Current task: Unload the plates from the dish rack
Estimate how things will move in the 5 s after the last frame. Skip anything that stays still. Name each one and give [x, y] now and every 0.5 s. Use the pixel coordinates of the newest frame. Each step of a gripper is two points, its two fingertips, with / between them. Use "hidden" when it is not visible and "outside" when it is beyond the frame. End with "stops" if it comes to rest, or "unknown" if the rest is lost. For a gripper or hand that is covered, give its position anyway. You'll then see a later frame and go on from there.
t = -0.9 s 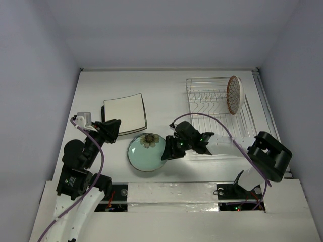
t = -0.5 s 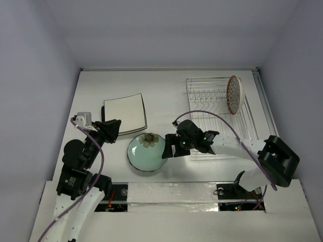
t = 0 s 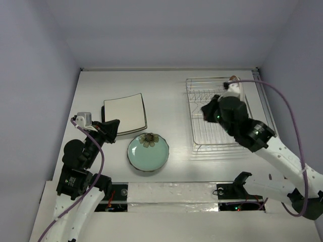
brown-rimmed petal-patterned plate: [235, 95] [235, 95] [235, 95] [236, 93] [238, 91] [232, 96] [232, 89] [202, 110] [172, 132] [153, 145] [147, 149]
left gripper: [120, 120]/[115, 139] [121, 122]/[116, 140] [123, 123]/[117, 141] [124, 124]/[118, 142] [124, 124]/[118, 142] [124, 124]/[118, 142] [124, 124]/[118, 142] [126, 123]/[120, 142] [127, 123]/[123, 142] stops
right gripper: [202, 108]/[205, 119] [216, 98]/[223, 102] [225, 92]/[235, 91] [226, 90]/[232, 89] [229, 88]/[235, 87] [222, 90]/[228, 89] [220, 85]/[226, 84] [202, 107]/[206, 107] [183, 129]/[187, 129] [169, 142]/[173, 142] [162, 146]/[166, 146]

